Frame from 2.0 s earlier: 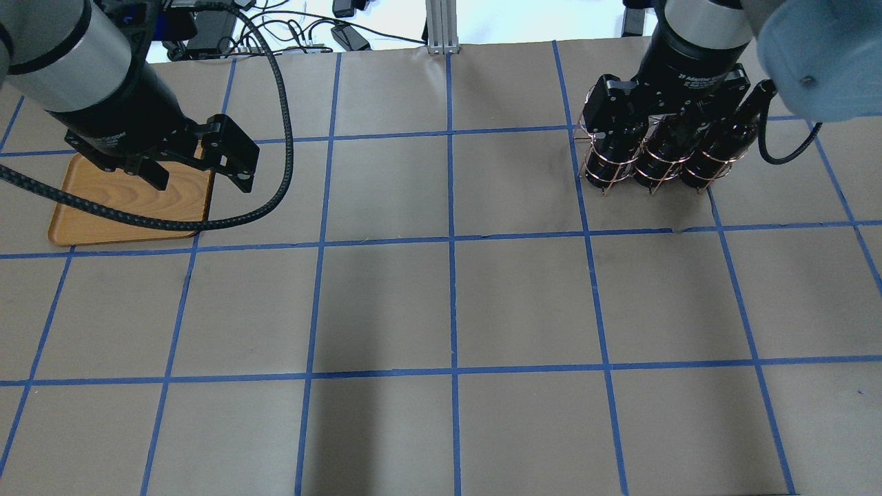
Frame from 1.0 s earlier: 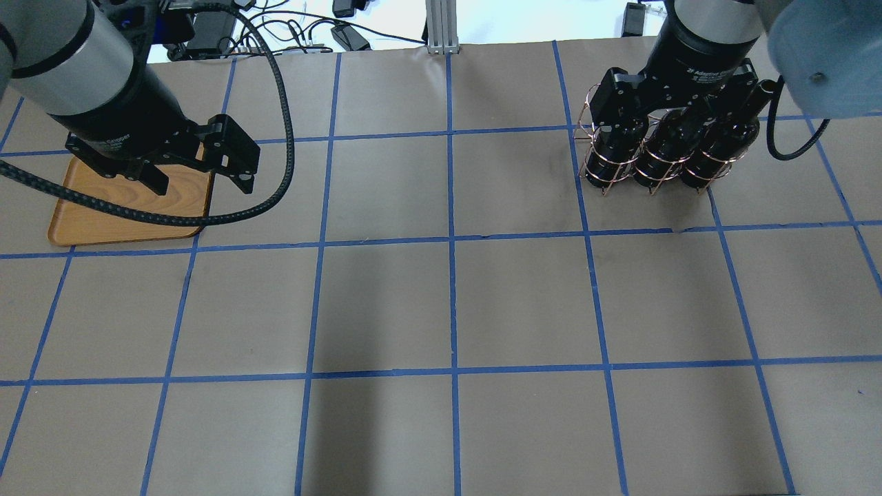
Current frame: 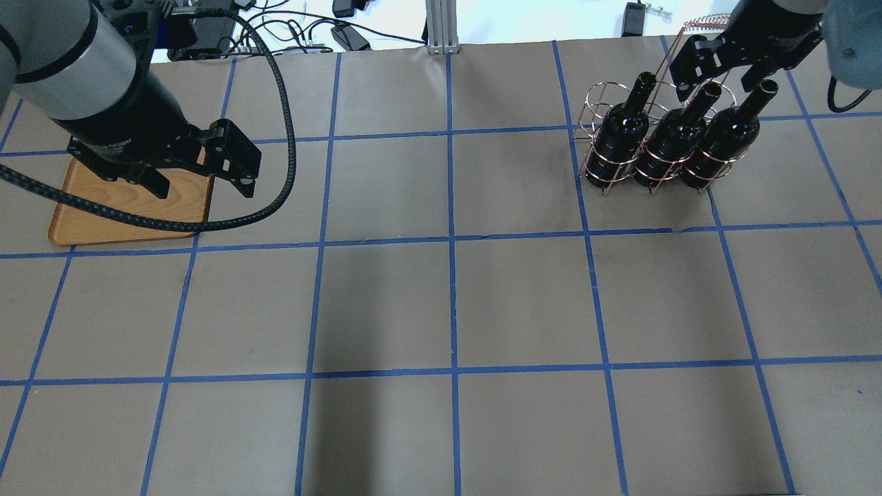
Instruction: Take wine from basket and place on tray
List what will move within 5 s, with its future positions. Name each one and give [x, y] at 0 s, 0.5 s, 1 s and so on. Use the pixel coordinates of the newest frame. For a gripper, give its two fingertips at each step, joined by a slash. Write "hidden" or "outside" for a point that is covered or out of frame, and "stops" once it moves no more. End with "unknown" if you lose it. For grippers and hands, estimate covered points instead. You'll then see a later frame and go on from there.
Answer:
dark wine bottle: [674, 139] [674, 139] [674, 139] [674, 139] [674, 139] [674, 139] [674, 138] [673, 136] [673, 135] [688, 128] [699, 118]
robot's right gripper: [684, 91]/[748, 81] [697, 95]/[753, 86] [693, 105]/[743, 98] [693, 110]/[735, 105] [694, 108]/[729, 103] [695, 104]/[725, 100] [694, 99]/[725, 95] [695, 98]/[716, 95] [694, 97]/[714, 94] [714, 86]/[736, 82] [737, 78]/[761, 74]

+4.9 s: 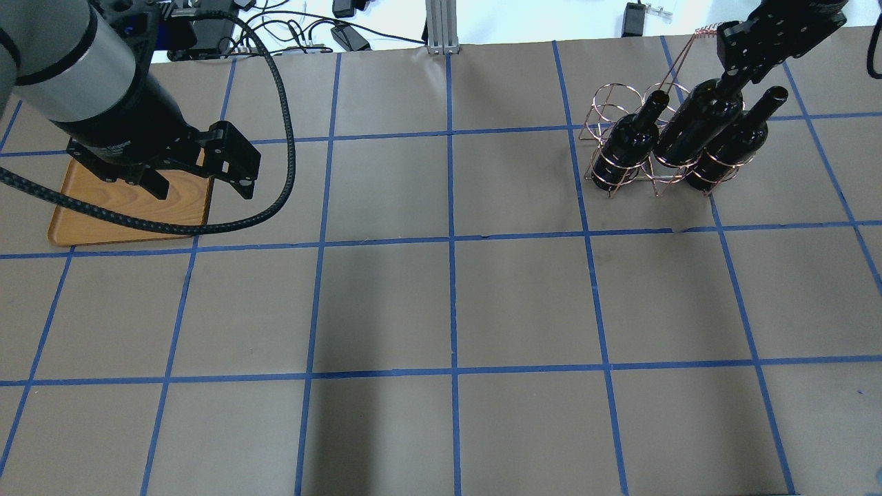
dark wine bottle: [703, 116] [681, 130] [631, 146] [521, 164] [454, 203] [429, 234] stops
robot's left gripper: [170, 192]/[248, 190] [170, 192]/[248, 190] [169, 192]/[247, 190] [167, 191]/[245, 189] [147, 184]/[226, 184] [135, 184]/[213, 185] [136, 190]/[214, 191] [137, 194]/[214, 194] [136, 193]/[212, 191] [140, 195]/[215, 193] [172, 186]/[244, 170]
robot's right gripper: [733, 78]/[757, 74] [743, 86]/[770, 82] [648, 104]/[675, 103] [514, 133]/[538, 136] [440, 178]/[462, 182] [417, 212]/[438, 217] [416, 223]/[437, 228] [413, 223]/[439, 228] [387, 190]/[449, 205] [428, 141]/[498, 148] [529, 99]/[601, 94]

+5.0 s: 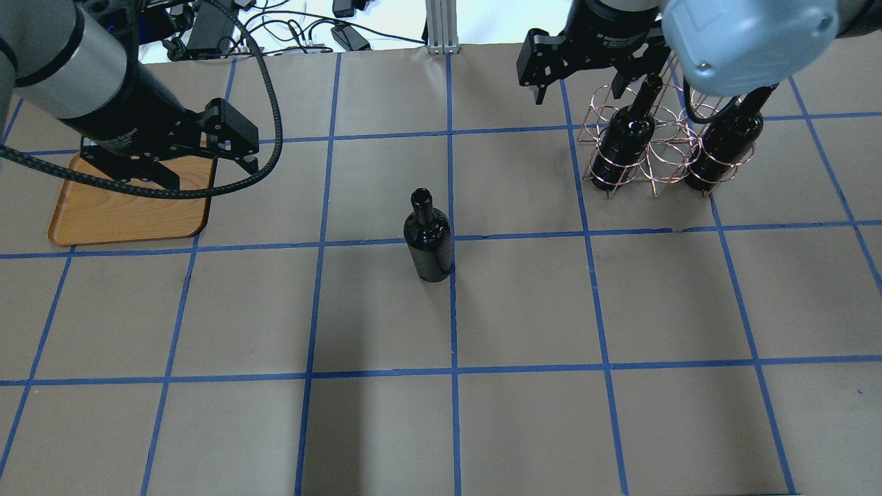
dark wine bottle: [429, 240] [429, 240] [429, 240] [429, 240] [429, 240] [429, 240] [429, 240] [431, 238] [415, 231] [315, 202] [212, 185]
robot's left gripper: [179, 185]/[251, 169] [260, 175]/[328, 150] [332, 176]/[398, 153] [379, 178]/[440, 160] [388, 204]/[448, 189] [393, 217]/[448, 203] [406, 212]/[440, 203] [414, 205]/[435, 200] [396, 189]/[417, 183] [299, 153]/[322, 148] [168, 135]/[191, 133]
robot's right gripper: [536, 97]/[608, 92] [572, 102]/[643, 90] [578, 119]/[648, 106] [577, 121]/[648, 107] [578, 121]/[649, 107] [580, 126]/[651, 113] [578, 136]/[648, 123] stops

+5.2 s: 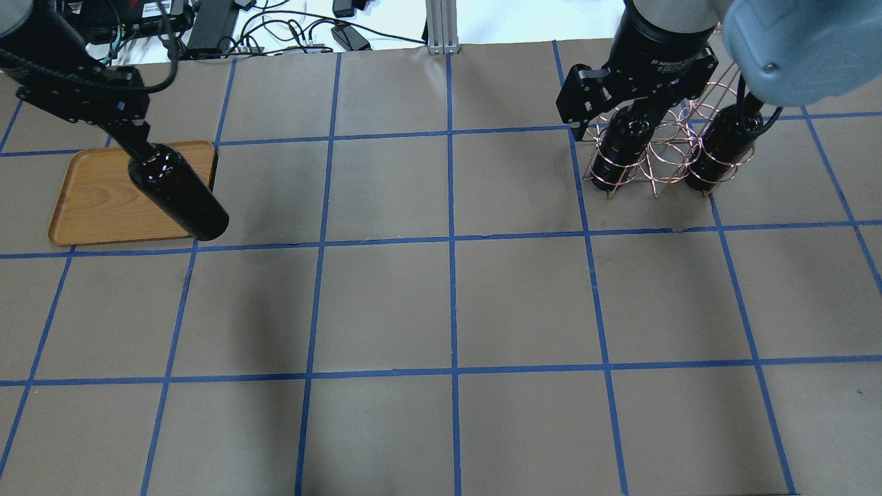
dark wine bottle: [172, 185] [117, 171] [107, 159] [101, 141] [99, 144] [106, 148] [115, 152] [118, 160] [125, 170] [128, 172] [130, 175]
robot's left gripper: [122, 136]/[144, 134] [52, 119]/[74, 120] [32, 108]/[53, 110] [43, 96]/[63, 98] [40, 102]/[60, 103] [49, 106]/[67, 106] [64, 114]/[81, 115] [68, 121]/[86, 121] [76, 131]/[93, 131] [79, 134]/[96, 135] [72, 134]/[97, 134]
robot's right gripper: [578, 133]/[649, 120] [578, 134]/[650, 121] [578, 141]/[648, 128] [577, 144]/[648, 131] [580, 146]/[650, 133] [580, 147]/[650, 134] [580, 149]/[651, 136] [581, 150]/[652, 137] [582, 147]/[654, 134] [585, 147]/[659, 134] [585, 163]/[659, 149]

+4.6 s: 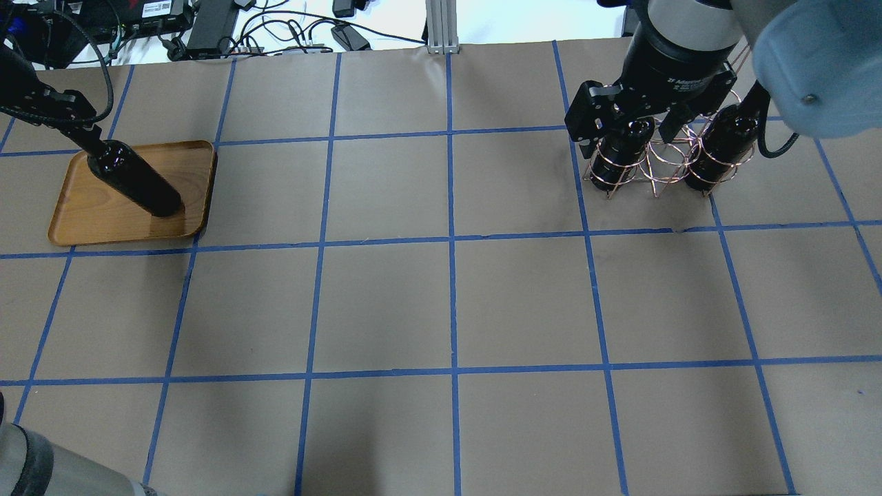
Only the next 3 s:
robot's left gripper: [80, 135]/[97, 135] [62, 132]/[94, 133] [24, 97]/[81, 101] [77, 67]/[142, 61] [154, 98]/[223, 84] [189, 136]/[259, 125] [187, 150]/[259, 143]
robot's right gripper: [585, 149]/[660, 135] [584, 167]/[658, 153] stops

